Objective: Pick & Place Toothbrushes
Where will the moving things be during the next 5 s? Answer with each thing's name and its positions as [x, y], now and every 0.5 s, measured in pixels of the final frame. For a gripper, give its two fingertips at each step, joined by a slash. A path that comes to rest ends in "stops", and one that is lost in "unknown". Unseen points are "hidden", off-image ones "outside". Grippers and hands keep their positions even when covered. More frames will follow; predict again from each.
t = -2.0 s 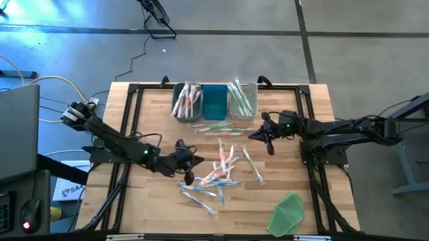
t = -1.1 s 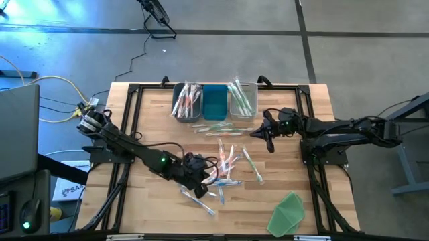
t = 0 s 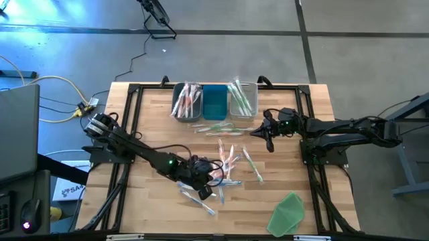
wrapped orange toothbrush: [221, 169] [221, 169] [221, 169] [221, 169] [221, 169] [221, 169] [221, 169] [221, 168] [220, 168] [215, 166] [207, 156]
wrapped orange toothbrush: [230, 162] [230, 162] [230, 162] [230, 162] [230, 162] [230, 162] [230, 162] [230, 162] [231, 160] [231, 157] [226, 149]
robot's left gripper: [213, 178]/[213, 178] [211, 179]/[212, 179] [214, 177]/[214, 177] [213, 175]/[215, 180] [213, 175]/[215, 179] [209, 175]/[212, 179] [206, 179]/[208, 183] [205, 181]/[208, 185] [207, 183]/[208, 185] [202, 181]/[203, 182] [186, 173]/[187, 173]

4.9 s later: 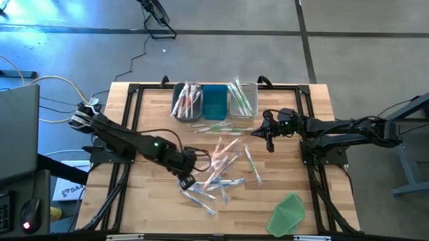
wrapped orange toothbrush: [208, 160] [203, 139] [197, 118] [191, 98] [190, 98] stops
robot's left gripper: [190, 174]/[190, 175] [180, 154]/[180, 154] [182, 128]/[183, 129] [184, 110]/[184, 111] [184, 108]/[185, 108] [187, 108]/[188, 108] [185, 108]/[190, 108] [180, 109]/[181, 110] [168, 117]/[168, 117] [168, 119]/[168, 119] [175, 112]/[175, 112]

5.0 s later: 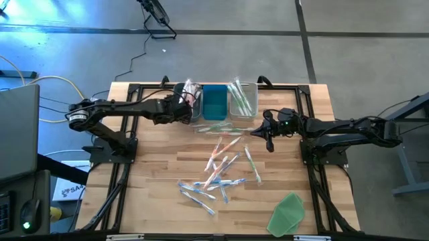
robot's left gripper: [175, 112]/[175, 112] [180, 112]/[180, 112] [191, 108]/[191, 108] [200, 119]/[200, 119] [202, 108]/[202, 108] [181, 105]/[181, 105] [178, 104]/[178, 104] [178, 104]/[178, 104] [173, 103]/[173, 103] [161, 103]/[161, 103] [161, 104]/[161, 104]
robot's right gripper: [250, 134]/[250, 134] [250, 134]/[250, 134] [250, 129]/[250, 129] [252, 111]/[252, 111] [256, 106]/[256, 106] [256, 105]/[256, 105] [258, 104]/[258, 104] [257, 104]/[257, 104] [253, 106]/[253, 106] [250, 114]/[250, 114] [232, 128]/[232, 128]

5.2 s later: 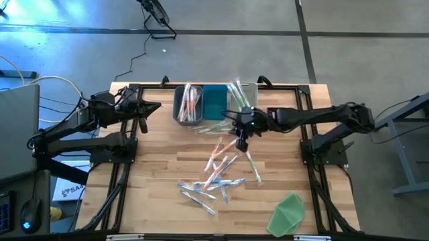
wrapped blue toothbrush: [226, 167] [226, 167] [225, 167] [225, 167] [225, 167] [225, 167] [225, 167] [225, 167] [222, 166] [219, 161] [218, 159]
wrapped orange toothbrush: [213, 154] [213, 154] [213, 154] [213, 154] [213, 154] [213, 154] [213, 154] [213, 154] [213, 152] [210, 145] [210, 143]
wrapped orange toothbrush: [214, 173] [214, 173] [214, 173] [214, 173] [214, 173] [215, 173] [216, 172] [216, 172] [214, 170] [209, 161] [207, 159]
wrapped blue toothbrush: [221, 183] [221, 183] [221, 183] [221, 183] [221, 183] [221, 183] [222, 183] [222, 183] [221, 181] [217, 170] [216, 167]
wrapped blue toothbrush: [227, 184] [227, 184] [227, 184] [227, 184] [227, 184] [227, 184] [228, 183] [228, 183] [227, 181] [223, 171] [222, 169]
wrapped blue toothbrush: [212, 182] [212, 182] [212, 182] [212, 182] [212, 182] [213, 182] [214, 182] [214, 182] [212, 180] [209, 169] [207, 167]
robot's right gripper: [230, 133]/[230, 133] [230, 152]/[230, 152] [233, 159]/[233, 153] [234, 161]/[233, 155] stops

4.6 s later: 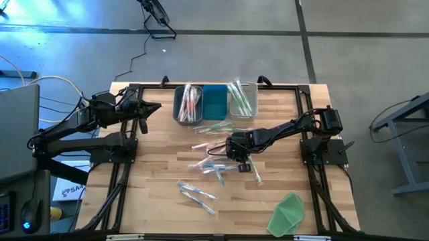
wrapped blue toothbrush: [218, 160] [218, 159] [217, 158] [216, 149] [214, 139] [207, 123] [208, 102] [199, 90] [194, 80] [197, 78] [202, 83]
wrapped orange toothbrush: [208, 159] [207, 159] [207, 159] [209, 169] [211, 183] stops
wrapped blue toothbrush: [216, 168] [216, 167] [216, 166] [218, 163] [219, 160] [223, 157] stops
wrapped blue toothbrush: [222, 169] [222, 169] [223, 169] [225, 176] [228, 183] stops
wrapped blue toothbrush: [208, 167] [207, 167] [206, 167] [203, 170] [199, 173] stops
robot's left gripper: [161, 104]/[161, 104] [161, 104]/[161, 104] [161, 104]/[161, 104] [161, 104]/[161, 104] [161, 104]/[161, 104] [161, 104]/[161, 104] [160, 102]/[160, 102] [159, 100]/[159, 100] [156, 95]/[156, 95] [153, 93]/[153, 93] [153, 92]/[153, 92]
robot's right gripper: [234, 158]/[234, 157] [235, 159]/[234, 158] [234, 157]/[234, 156] [232, 150]/[231, 149] [229, 140]/[229, 139] [220, 126]/[221, 125] [218, 110]/[218, 109] [212, 104]/[212, 104] [202, 90]/[202, 90] [203, 92]/[203, 92] [212, 97]/[212, 96]

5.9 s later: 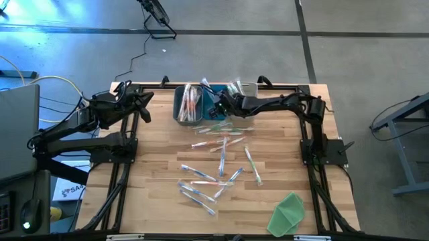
robot's right gripper: [217, 105]/[217, 105] [215, 106]/[219, 104] [212, 98]/[216, 95] [207, 101]/[207, 101] [207, 105]/[207, 105] [207, 105]/[207, 105] [204, 103]/[204, 103] [206, 110]/[206, 110] [210, 106]/[210, 106] [212, 102]/[212, 102] [213, 101]/[213, 101]

